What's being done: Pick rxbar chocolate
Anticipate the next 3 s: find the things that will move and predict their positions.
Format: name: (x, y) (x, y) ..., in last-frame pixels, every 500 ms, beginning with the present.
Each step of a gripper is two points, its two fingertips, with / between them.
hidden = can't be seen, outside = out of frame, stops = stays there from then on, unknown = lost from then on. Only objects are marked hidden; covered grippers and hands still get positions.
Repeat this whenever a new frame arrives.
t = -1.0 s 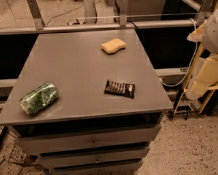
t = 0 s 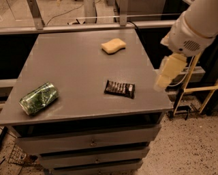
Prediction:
black rxbar chocolate bar: (120, 89) (120, 89) (120, 89) (120, 90) (120, 90) (121, 87) (127, 76)
robot gripper: (158, 90)/(160, 75) (135, 95)/(138, 78) (121, 104)/(124, 84) (118, 102)/(121, 85) (115, 99)/(117, 86) (114, 94)/(117, 83) (120, 81)/(122, 72)

